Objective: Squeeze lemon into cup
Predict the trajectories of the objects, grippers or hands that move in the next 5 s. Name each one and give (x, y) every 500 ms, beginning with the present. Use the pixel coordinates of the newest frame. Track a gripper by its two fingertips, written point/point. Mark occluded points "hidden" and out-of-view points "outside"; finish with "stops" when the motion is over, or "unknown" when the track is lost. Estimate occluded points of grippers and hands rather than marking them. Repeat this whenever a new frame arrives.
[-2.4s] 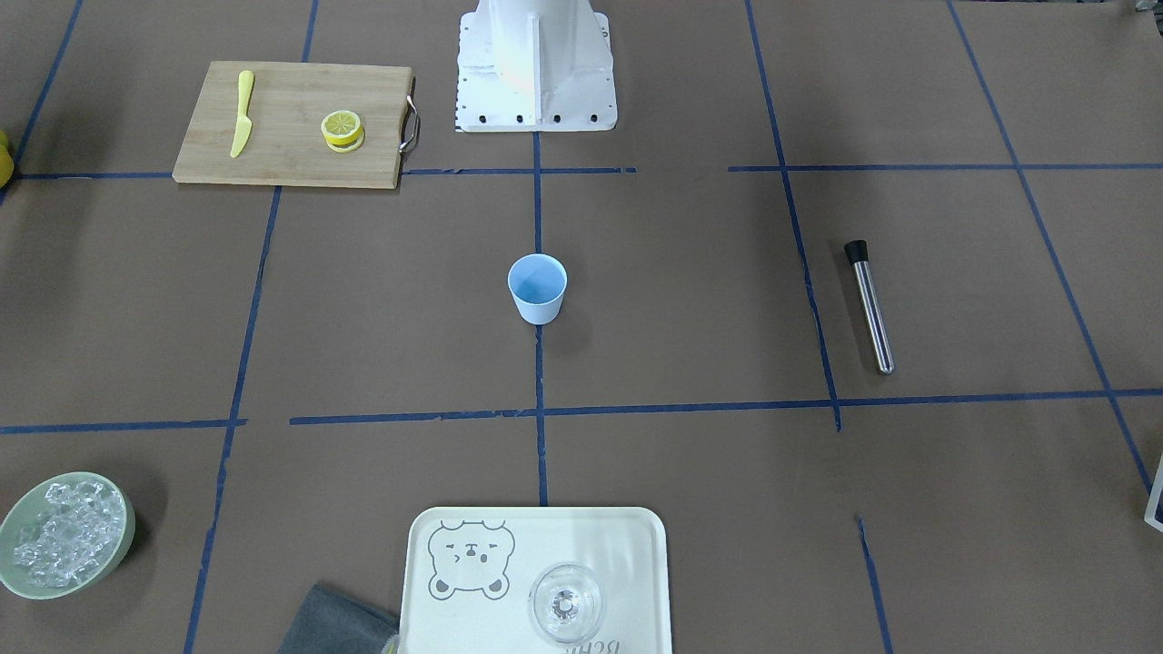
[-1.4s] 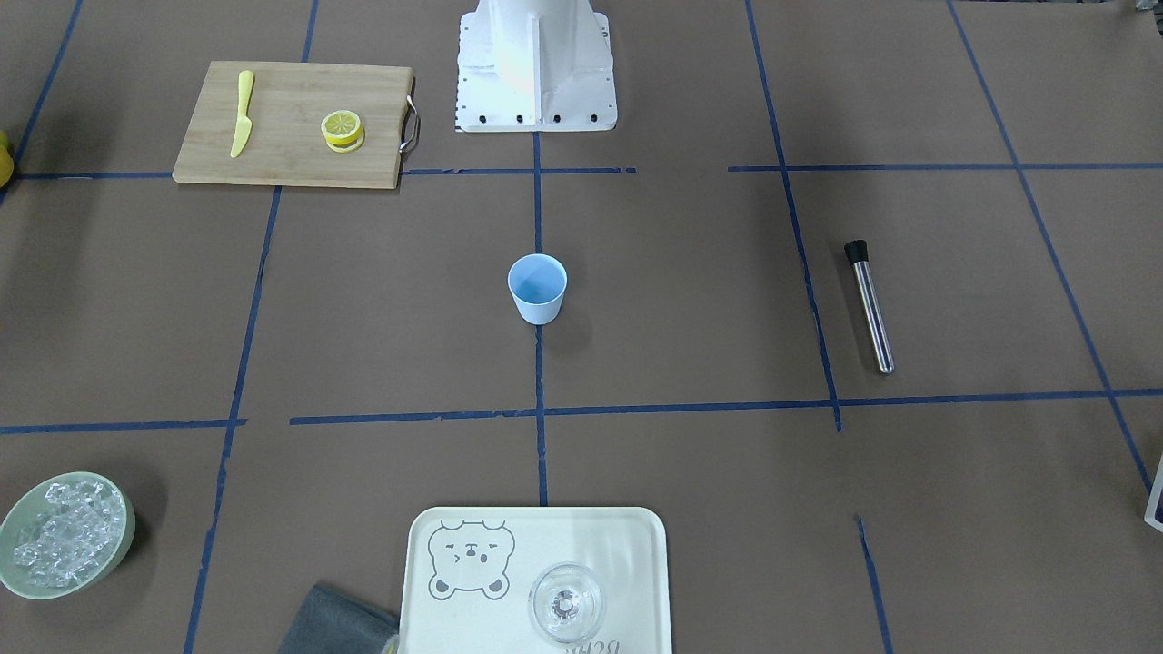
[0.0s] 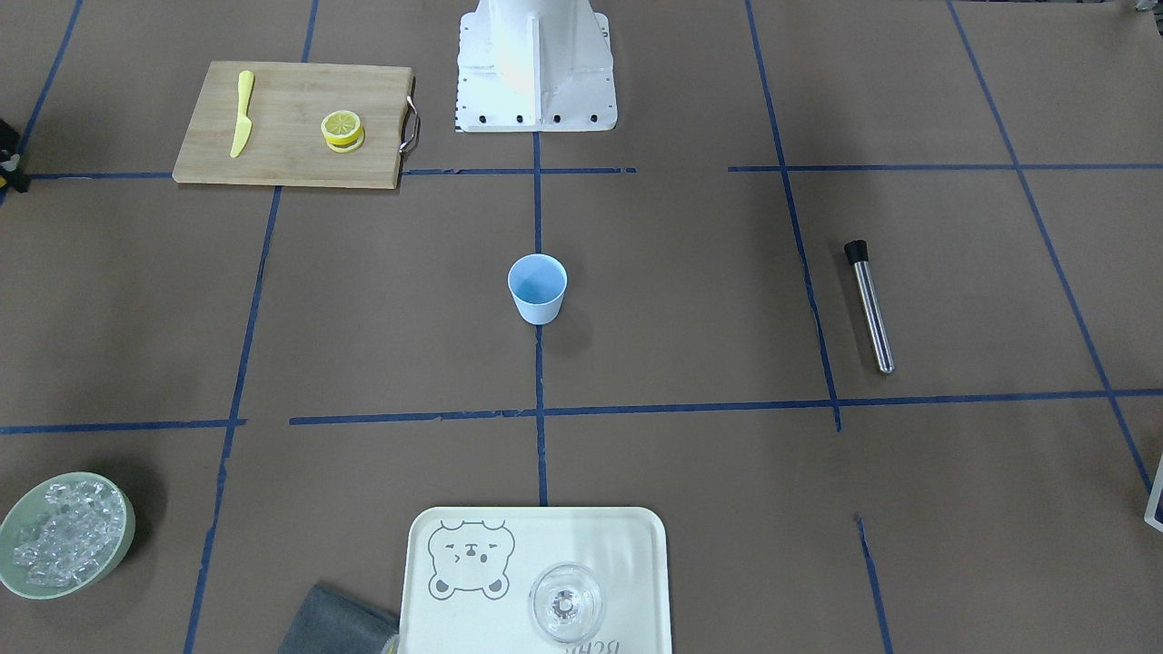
robot's right gripper: outside (158, 165)/(82, 177) (282, 145)/(215, 148) (343, 126)/(282, 127) (371, 133)/(313, 135) (372, 139)/(315, 140) (370, 141)/(316, 142) stops

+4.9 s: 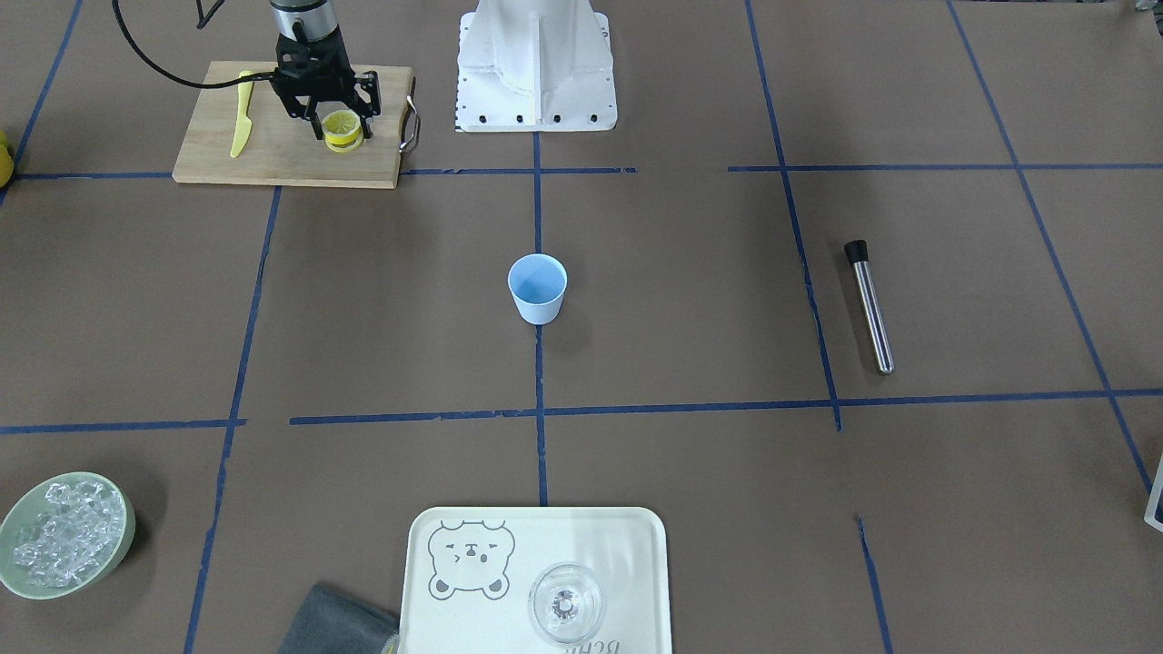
yellow lemon slice: (340, 124) (343, 120) (406, 128) (464, 135) (467, 140) (471, 145) hidden hidden (471, 145) stops
yellow lemon slice: (342, 129) (345, 126) (352, 123) (366, 126) (406, 147) (446, 168) (489, 207) (524, 245) (538, 276) (539, 284) (539, 292)
yellow lemon slice: (342, 133) (345, 129) (346, 121) (355, 119) (395, 140) (435, 161) (478, 199) (514, 238) (531, 269) (534, 281) (537, 294)
robot's right gripper: (368, 139)/(324, 140) (367, 139)/(329, 140) (370, 126)/(342, 128) (361, 120)/(339, 121) (377, 125)/(369, 125) (423, 147)/(415, 147) (487, 211)/(477, 211) (537, 261)/(528, 261) (538, 276)/(527, 275) (564, 271)/(505, 266) (571, 265)/(499, 261)

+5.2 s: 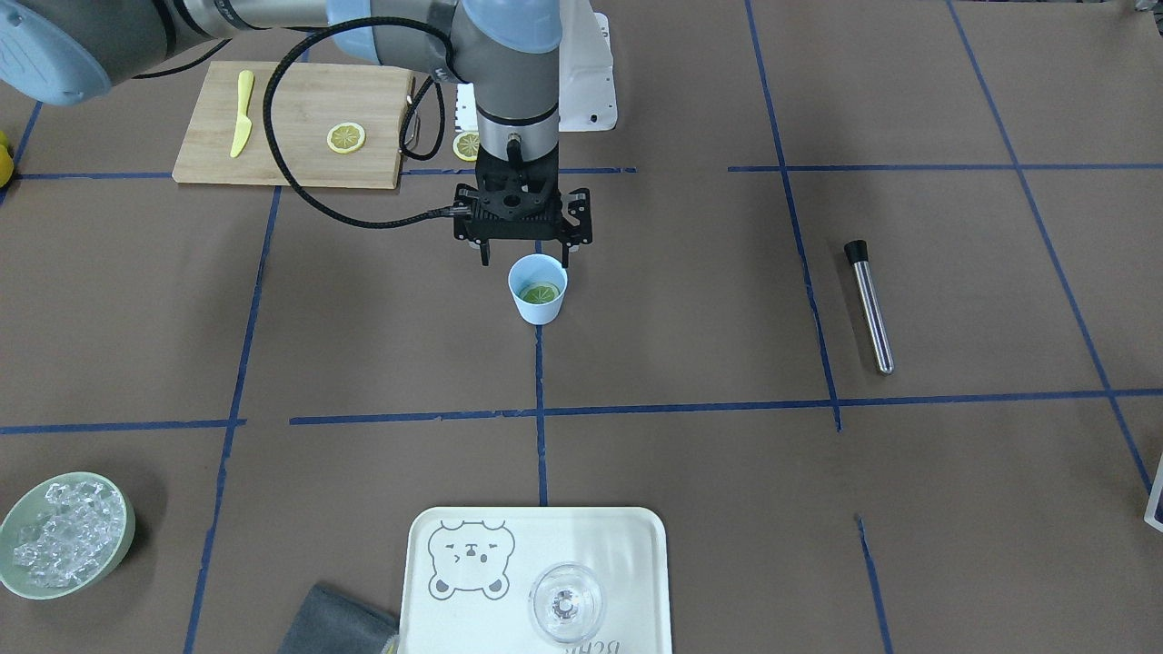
robot's left gripper: outside outside outside outside/(1097, 287) (1043, 354)/(967, 316) (948, 331)/(885, 311) (894, 322)/(856, 318) (893, 323)/(856, 319) (885, 342)/(849, 338) (880, 349)/(863, 347) (890, 352)/(872, 350)
robot's right gripper: (561, 271)/(488, 269) (439, 312)/(359, 315) (164, 335)/(70, 355) outside outside outside stops

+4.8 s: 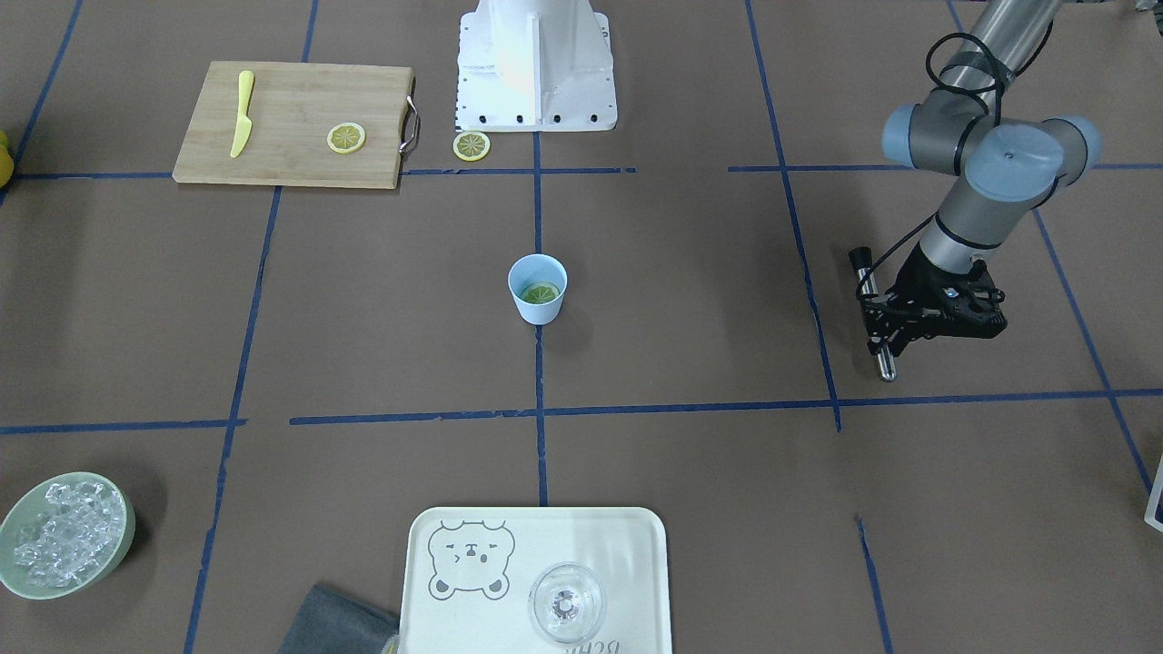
steel muddler with black tip: (874, 312) (872, 308) (833, 290) (786, 274) (702, 262) (618, 250) (545, 242) (543, 258) (543, 268) (542, 279) (540, 283)
robot's left gripper: (887, 352)/(870, 351) (895, 351)/(877, 349) (888, 336)/(868, 331) (811, 307)/(791, 293) (721, 233)/(702, 207) (590, 209)/(574, 181) (554, 244)/(537, 221) (550, 260)/(534, 240) (550, 273)/(534, 254) (543, 273)/(527, 256) (549, 290)/(533, 274)

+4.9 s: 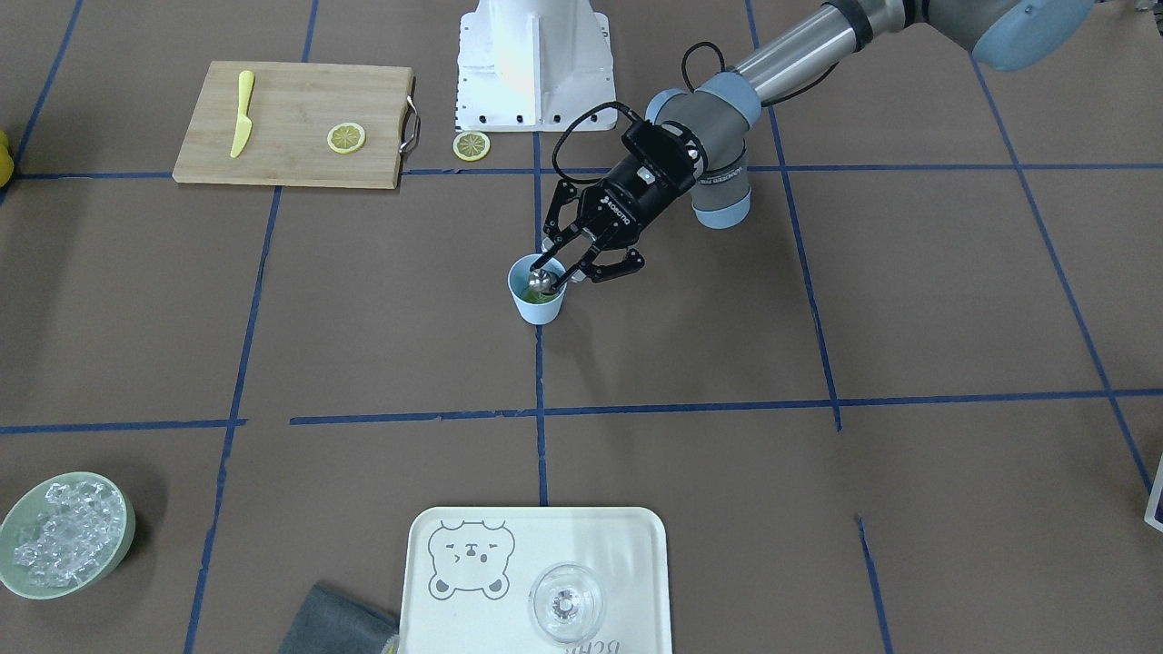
steel muddler with black tip: (541, 287) (535, 268) (530, 251) (560, 290) (616, 316) (713, 320) (811, 324) (886, 325) (903, 320) stops
robot's left gripper: (548, 287)/(532, 270) (548, 291)/(532, 275) (535, 250)/(518, 232) (549, 269)/(529, 250) (619, 352)/(597, 338) (736, 391)/(714, 381) (837, 382)/(815, 379) (906, 364)/(886, 364) (921, 359)/(902, 360) (922, 359)/(900, 360) (942, 353)/(876, 352)

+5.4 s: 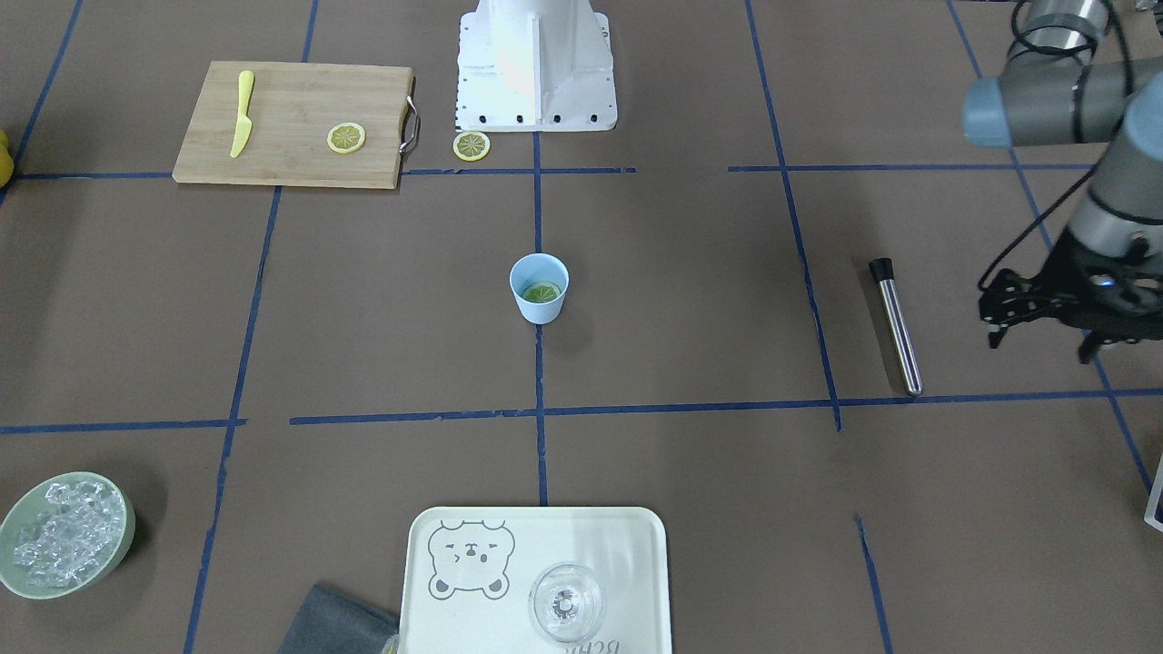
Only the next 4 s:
robot's left gripper: (1082, 359)/(999, 344) outside outside outside outside outside stops

